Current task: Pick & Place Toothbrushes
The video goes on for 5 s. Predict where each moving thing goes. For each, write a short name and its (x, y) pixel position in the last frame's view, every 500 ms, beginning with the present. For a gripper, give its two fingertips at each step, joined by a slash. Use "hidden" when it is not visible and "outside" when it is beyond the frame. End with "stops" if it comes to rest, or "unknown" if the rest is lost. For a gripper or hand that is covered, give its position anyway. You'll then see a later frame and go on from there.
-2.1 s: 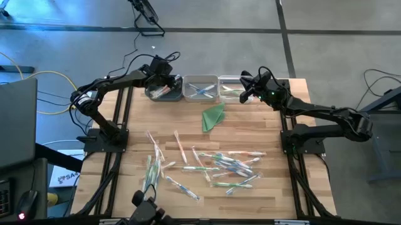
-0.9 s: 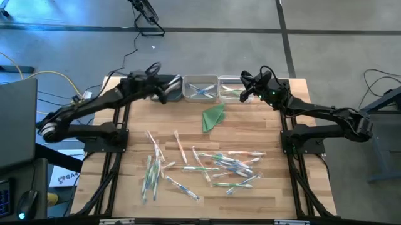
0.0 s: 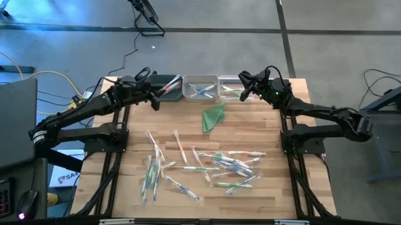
robot's left gripper: (163, 87)/(165, 90) (163, 86)/(166, 88) (169, 97)/(171, 98) (169, 116)/(171, 116) (168, 132)/(171, 131) (155, 140)/(160, 139) (145, 138)/(149, 136) (146, 139)/(150, 137) (151, 141)/(155, 139) stops
robot's right gripper: (239, 75)/(239, 74) (237, 75)/(238, 74) (244, 68)/(245, 67) (246, 65)/(247, 64) (250, 61)/(251, 60) stops

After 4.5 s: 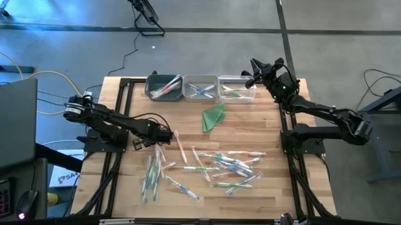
wrapped orange toothbrush: (157, 146) (158, 146) (159, 146) (161, 146) (163, 143) (163, 139) (162, 136) (162, 133) (164, 132) stops
wrapped orange toothbrush: (158, 160) (158, 160) (158, 160) (160, 160) (161, 158) (160, 154) (159, 149) stops
wrapped green toothbrush: (147, 174) (147, 174) (147, 174) (147, 173) (146, 171) (144, 168) (143, 164) stops
wrapped blue toothbrush: (148, 184) (148, 184) (148, 184) (148, 184) (147, 182) (146, 179) (146, 176) stops
wrapped green toothbrush: (154, 174) (154, 174) (154, 174) (154, 174) (153, 172) (152, 170) (150, 167) stops
wrapped pale orange toothbrush: (160, 169) (160, 169) (160, 169) (160, 169) (160, 167) (157, 163) (155, 159) stops
robot's left gripper: (152, 141)/(157, 140) (152, 141)/(157, 140) (153, 141)/(157, 140) (158, 139)/(158, 139) (161, 133)/(162, 133) (165, 125)/(166, 124) (162, 120)/(163, 120) (158, 122)/(159, 121) (154, 124)/(159, 122) (159, 122)/(163, 120) (162, 120)/(166, 118)

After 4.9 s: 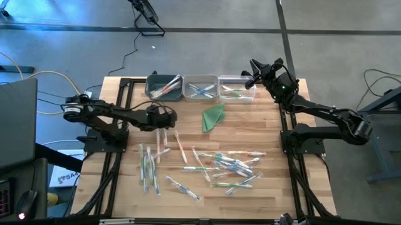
wrapped orange toothbrush: (164, 131) (163, 130) (162, 129) (162, 128) (163, 128) (164, 128) (166, 125) (164, 110) (160, 90) (159, 85) (160, 82)
robot's left gripper: (163, 119)/(167, 118) (169, 117)/(173, 116) (162, 115)/(166, 114) (160, 121)/(164, 121) (160, 124)/(165, 123) (164, 124)/(165, 124) (167, 121)/(167, 121) (167, 102)/(168, 102) (157, 76)/(157, 77) (161, 72)/(161, 72) (164, 76)/(165, 76)

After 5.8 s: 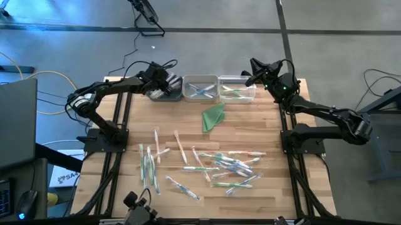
robot's left gripper: (165, 81)/(168, 83) (166, 72)/(171, 76) (167, 79)/(172, 82) (168, 105)/(170, 106) (160, 125)/(160, 125) (161, 136)/(161, 136) (161, 136)/(161, 136) (156, 135)/(158, 135) (154, 136)/(159, 134) stops
robot's right gripper: (251, 60)/(252, 59) (251, 60)/(252, 59) (250, 60)/(251, 59) (250, 61)/(251, 60) (248, 63)/(250, 62) (245, 66)/(246, 65) (245, 66)/(246, 65) (245, 66)/(246, 65) (244, 68)/(245, 67) stops

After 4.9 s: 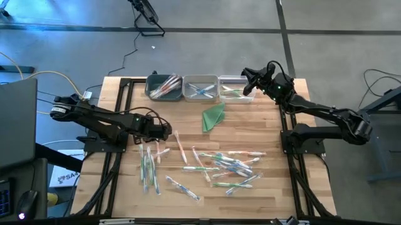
wrapped orange toothbrush: (157, 146) (157, 146) (158, 146) (159, 146) (164, 145) (167, 142) (169, 134) (170, 118) (164, 103) (160, 94) (162, 89)
wrapped green toothbrush: (142, 162) (142, 162) (142, 162) (143, 162) (145, 162) (147, 161) (151, 158) stops
wrapped blue toothbrush: (145, 174) (145, 174) (145, 174) (146, 174) (147, 173) (149, 172) (151, 170) stops
wrapped green toothbrush: (150, 166) (150, 166) (150, 166) (150, 166) (152, 165) (155, 164) (158, 162) stops
wrapped blue toothbrush: (155, 175) (155, 175) (155, 175) (155, 175) (156, 175) (158, 173) (160, 171) stops
wrapped pale orange toothbrush: (155, 156) (155, 156) (155, 156) (155, 156) (158, 156) (161, 155) (163, 151) stops
robot's left gripper: (157, 136)/(162, 135) (154, 138)/(158, 137) (154, 140)/(159, 139) (155, 141)/(159, 140) (162, 141)/(163, 140) (165, 137)/(165, 137) (169, 128)/(170, 128) (167, 114)/(168, 114) (161, 94)/(161, 95) (153, 89)/(154, 89) (162, 78)/(163, 78)

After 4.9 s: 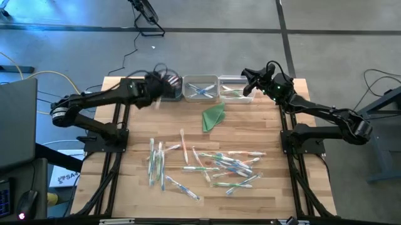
wrapped orange toothbrush: (161, 91) (163, 82) (166, 79) (166, 83) (166, 86) (166, 88) (166, 89) (165, 89) (165, 89) hidden hidden
robot's left gripper: (161, 82)/(162, 83) (166, 72)/(167, 72) (168, 74)/(168, 74) (168, 80)/(169, 80) (168, 82)/(168, 82) (167, 83)/(169, 84) (167, 77)/(173, 80) (172, 76)/(176, 79) (179, 85)/(180, 86) (188, 95)/(188, 95) (191, 104)/(191, 104)
robot's right gripper: (243, 70)/(244, 69) (244, 71)/(245, 70) (246, 69)/(247, 68) (247, 68)/(248, 68) (246, 68)/(248, 68) (246, 68)/(247, 68) (246, 69)/(247, 68) (244, 71)/(245, 70) (241, 74)/(242, 73) (238, 78)/(239, 77) (237, 79)/(237, 78)

